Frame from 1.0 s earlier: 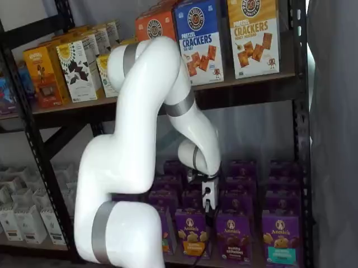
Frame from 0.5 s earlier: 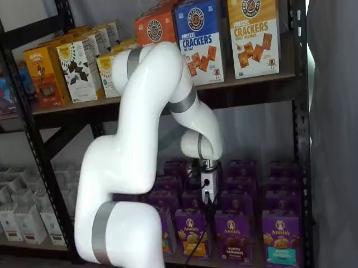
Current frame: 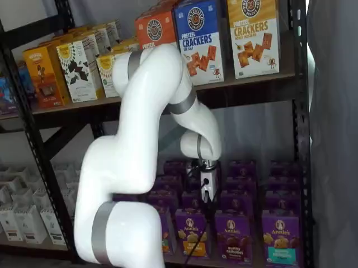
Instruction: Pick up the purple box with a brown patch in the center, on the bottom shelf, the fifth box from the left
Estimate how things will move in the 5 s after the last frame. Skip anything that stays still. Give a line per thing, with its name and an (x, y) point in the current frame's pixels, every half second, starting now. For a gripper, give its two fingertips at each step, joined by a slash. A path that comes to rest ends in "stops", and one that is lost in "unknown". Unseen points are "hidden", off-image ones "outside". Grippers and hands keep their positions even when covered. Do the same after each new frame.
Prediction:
purple box with brown patch: (234, 237) (234, 237) (234, 237) (234, 237) (234, 237) (234, 237) (234, 238) (234, 238) (232, 239) (226, 241) (220, 243)
gripper: (209, 216)/(213, 200) (214, 217)/(217, 198) (220, 220)/(223, 201) (223, 227)/(225, 209) (224, 229)/(225, 213) (224, 227)/(226, 215) (224, 226)/(225, 217) (224, 225)/(225, 218) (223, 226)/(224, 219) (217, 228)/(218, 221) (209, 228)/(211, 221)

